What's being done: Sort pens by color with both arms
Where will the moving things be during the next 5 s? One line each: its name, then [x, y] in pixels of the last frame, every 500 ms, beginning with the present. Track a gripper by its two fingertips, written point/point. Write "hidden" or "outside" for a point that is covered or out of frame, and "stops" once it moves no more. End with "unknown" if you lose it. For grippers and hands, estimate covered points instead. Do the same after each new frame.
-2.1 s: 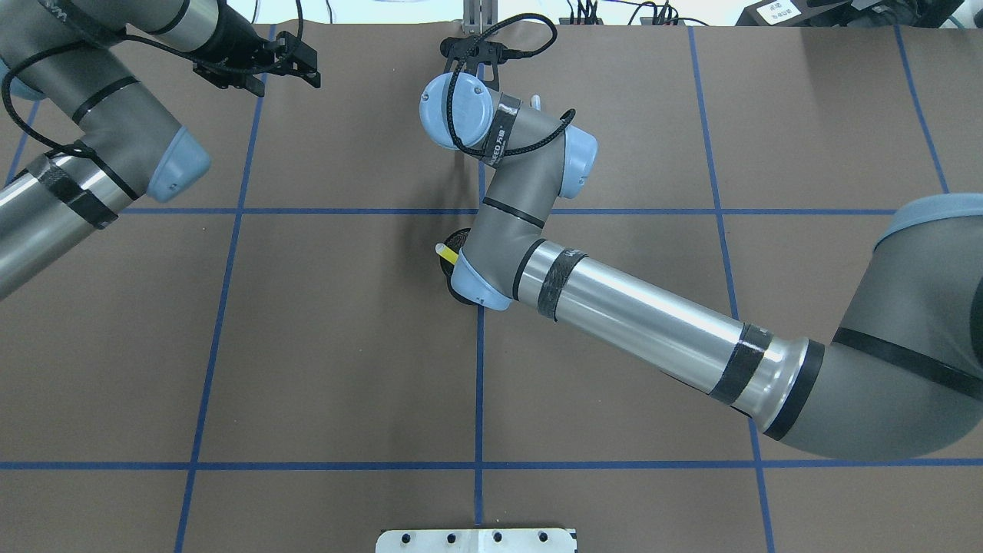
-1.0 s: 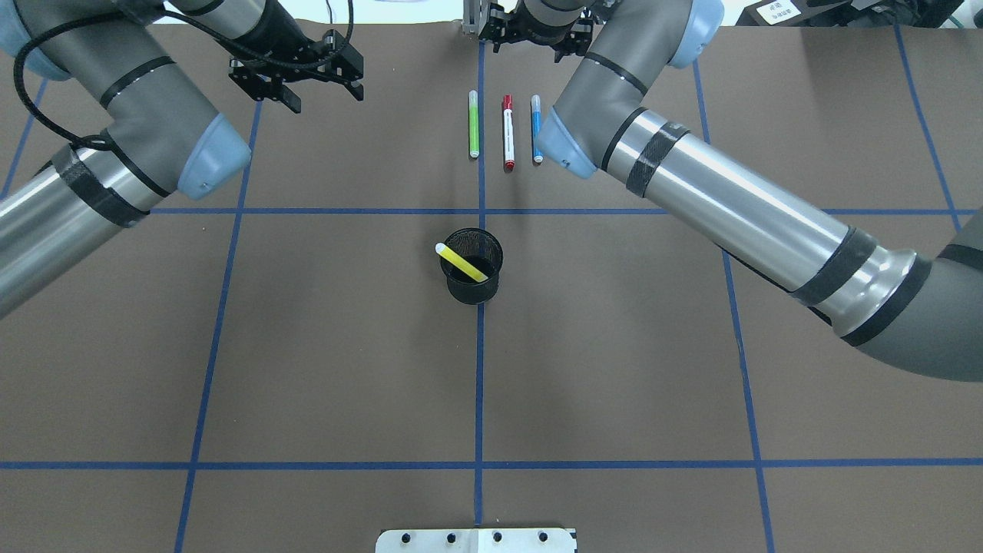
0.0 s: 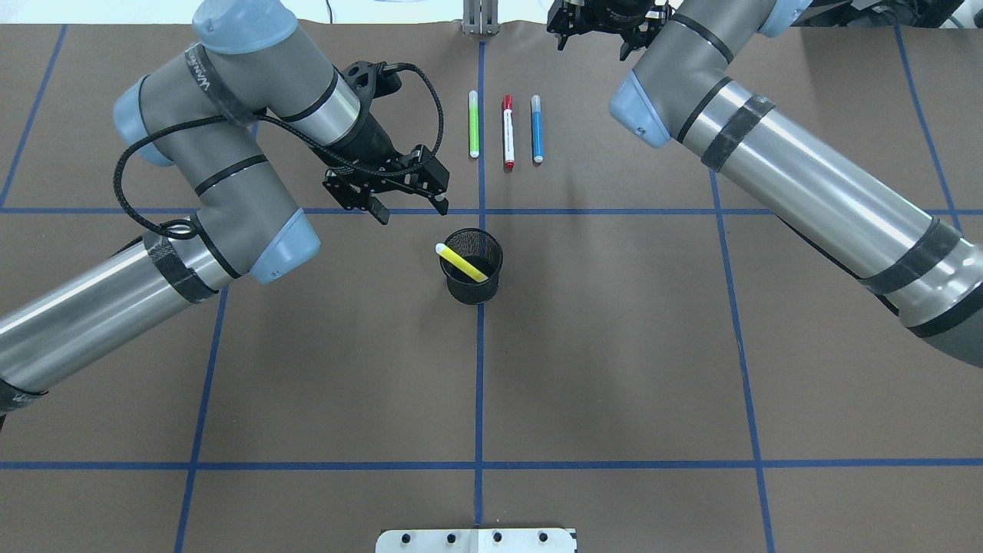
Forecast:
yellow marker: [464, 266] [464, 266] [464, 266] [464, 266] [464, 266] [464, 266] [464, 266] [464, 266] [465, 265] [460, 240] [450, 192]
robot's left gripper: [390, 218]/[444, 209] [399, 228]/[447, 222] [414, 244]/[453, 241] [423, 255]/[456, 253] [428, 257]/[455, 255] [432, 255]/[456, 253] [435, 251]/[455, 249] [435, 246]/[453, 244] [438, 245]/[451, 244] [448, 240]/[458, 239] [452, 212]/[462, 210]
robot's right gripper: [563, 46]/[620, 55] [567, 48]/[623, 58] [566, 48]/[622, 58] [565, 51]/[621, 60] [565, 53]/[621, 62] [567, 56]/[623, 64] [569, 58]/[625, 66] [568, 60]/[624, 67] stops

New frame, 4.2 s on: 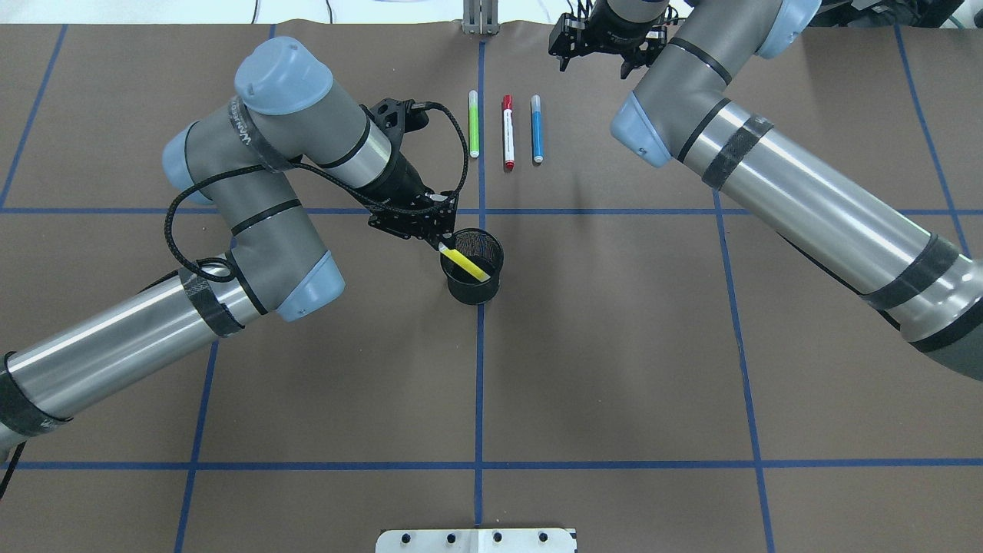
yellow marker: [465, 264] [455, 216] [445, 169] [426, 109] [388, 31] [394, 47] [409, 60] [427, 74] [445, 110] [448, 118] [448, 118]
robot's left gripper: [443, 244]/[452, 242] [455, 233]/[465, 231] [438, 182]/[448, 179] [385, 78]/[396, 73] outside [355, 38]/[367, 34] [397, 69]/[407, 64] [418, 78]/[427, 73] [426, 99]/[444, 90] [420, 88]/[465, 83] [358, 27]/[416, 30]
robot's right gripper: [565, 67]/[621, 74] [566, 67]/[622, 74] [562, 52]/[620, 60] [601, 18]/[662, 35] [670, 33]/[733, 49] [777, 57]/[844, 62] [827, 73]/[896, 77] [833, 72]/[902, 77] [830, 70]/[898, 75] [830, 71]/[898, 76] [836, 65]/[905, 71]

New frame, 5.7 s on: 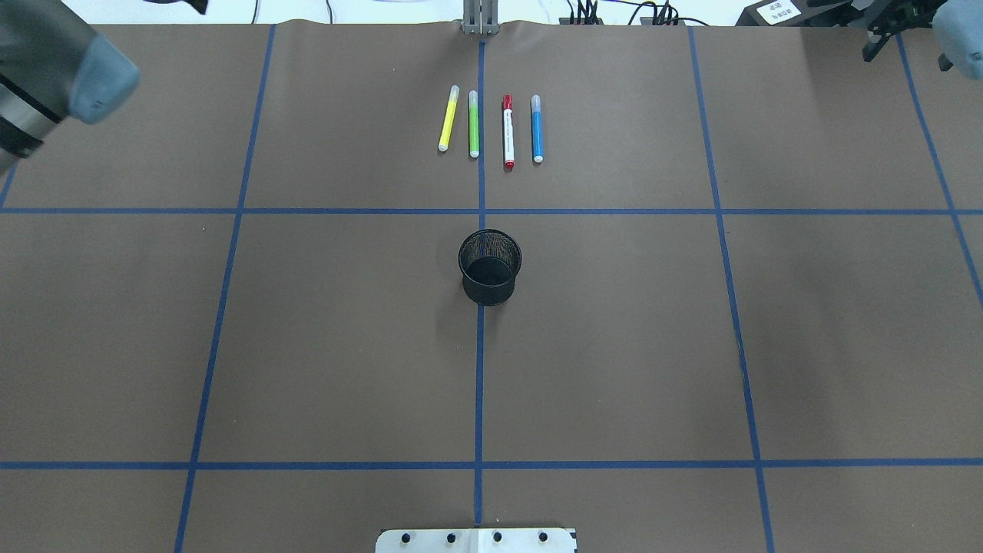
robot's left gripper: outside/[195, 8] outside/[27, 78] outside outside outside outside outside outside stops
robot's right gripper: [869, 59]/[939, 67] [880, 80]/[947, 93] outside outside outside outside stops

